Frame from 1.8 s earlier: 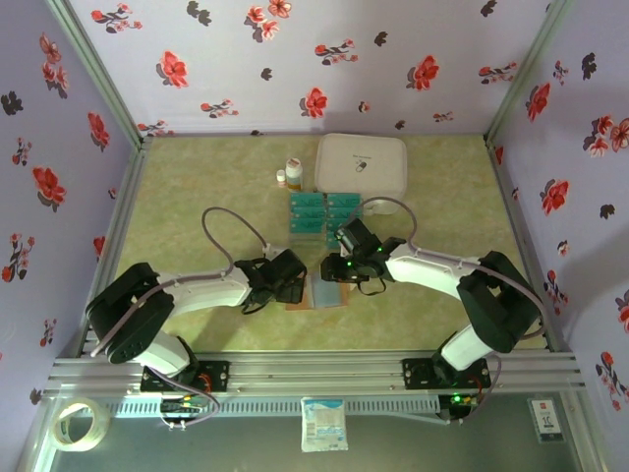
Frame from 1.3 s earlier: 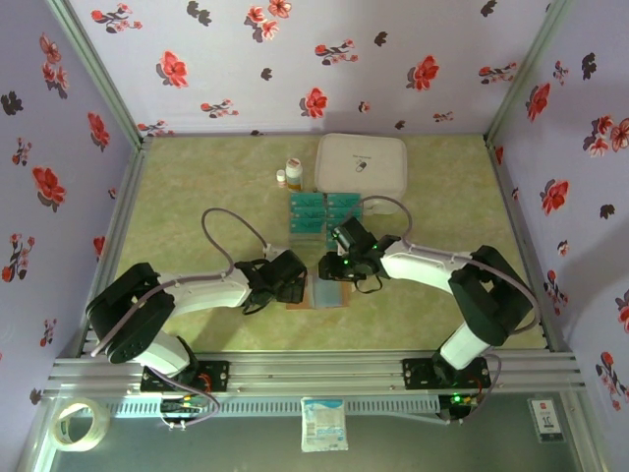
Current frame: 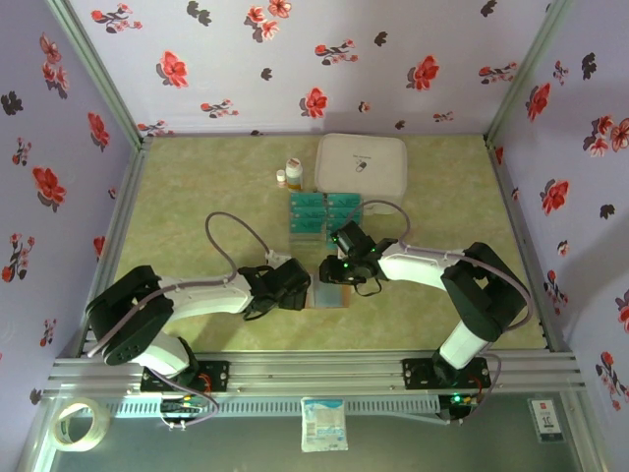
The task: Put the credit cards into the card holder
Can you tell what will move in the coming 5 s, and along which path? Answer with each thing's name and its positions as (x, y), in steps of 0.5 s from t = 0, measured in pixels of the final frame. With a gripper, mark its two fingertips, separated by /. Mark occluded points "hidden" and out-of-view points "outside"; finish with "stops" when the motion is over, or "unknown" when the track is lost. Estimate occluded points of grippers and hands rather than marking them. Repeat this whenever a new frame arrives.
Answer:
robot's left gripper: (263, 287)/(297, 292) (264, 287)/(298, 291) (262, 288)/(296, 292) (270, 280)/(303, 285) (281, 282)/(314, 291) (281, 285)/(312, 295) (281, 288)/(309, 297) (281, 288)/(309, 297) (277, 282)/(310, 292) (249, 262)/(285, 267) (235, 272)/(271, 276)
robot's right gripper: (324, 276)/(335, 277) (316, 279)/(327, 280) (314, 278)/(325, 279) (315, 278)/(325, 280) (315, 279)/(326, 280) (314, 279)/(327, 280) (312, 270)/(328, 272) (312, 274)/(329, 277) (306, 274)/(321, 277) (282, 259)/(298, 262) (271, 270)/(287, 273)

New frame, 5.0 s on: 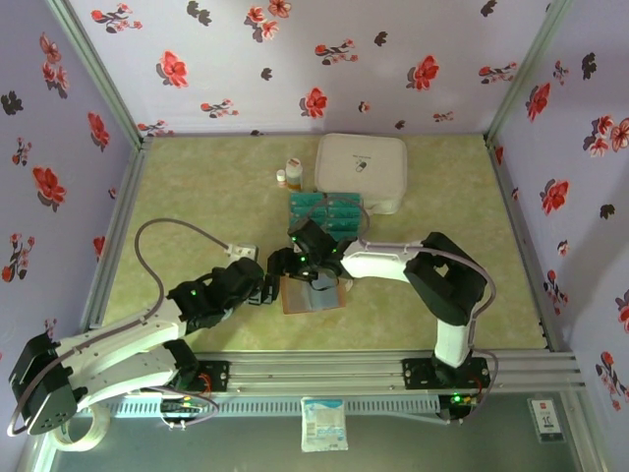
robot's left gripper: (235, 272)/(271, 276) (241, 261)/(277, 264) (255, 265)/(290, 270) (261, 275)/(295, 279) (262, 284)/(296, 288) (262, 284)/(295, 288) (261, 278)/(295, 283) (240, 252)/(275, 248) (223, 250)/(257, 241) (217, 251)/(252, 241) (217, 255)/(252, 245)
robot's right gripper: (271, 270)/(287, 273) (292, 229)/(310, 232) (342, 264)/(361, 267) (348, 277)/(363, 279) (361, 280)/(361, 280) (368, 285)/(368, 285) (360, 271)/(386, 277) (365, 225)/(402, 226) (334, 224)/(358, 215) (316, 239)/(331, 225) (309, 245)/(319, 234)

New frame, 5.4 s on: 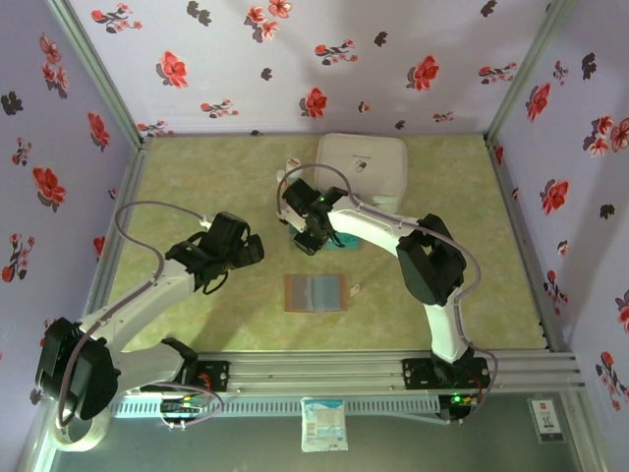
teal credit card: (307, 226) (307, 226) (306, 227) hidden hidden hidden hidden (333, 266) (334, 269) (325, 277) (323, 281)
robot's left gripper: (218, 256)/(253, 246) (221, 257)/(255, 247) (222, 258)/(256, 248) (224, 258)/(258, 247) (226, 258)/(260, 248) (228, 258)/(261, 247) (227, 266)/(261, 255) (252, 272)/(288, 272) (263, 273)/(298, 278) (262, 281)/(296, 286) (262, 283)/(296, 289)
robot's right gripper: (308, 247)/(316, 236) (309, 243)/(314, 236) (310, 243)/(313, 238) (310, 241)/(311, 240) (309, 233)/(309, 233) (315, 221)/(315, 221) (330, 247)/(330, 247) (337, 271)/(337, 271) (340, 274)/(340, 274) (329, 284)/(329, 284) (326, 286)/(326, 286)

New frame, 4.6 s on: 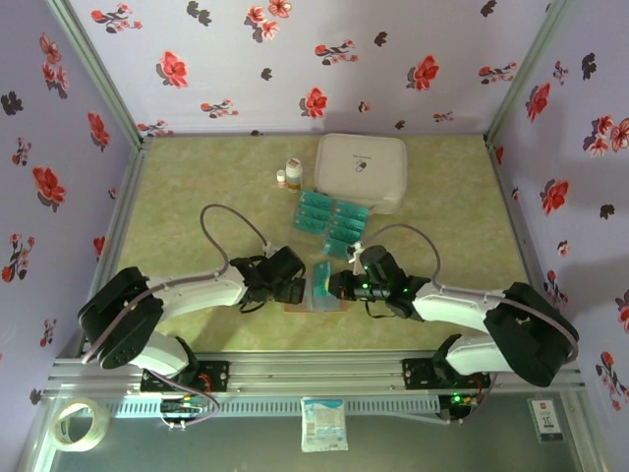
teal credit card: (322, 279) (323, 281) (324, 283) (324, 284) (322, 283) (320, 282) (319, 283) (317, 283) (318, 288) stops

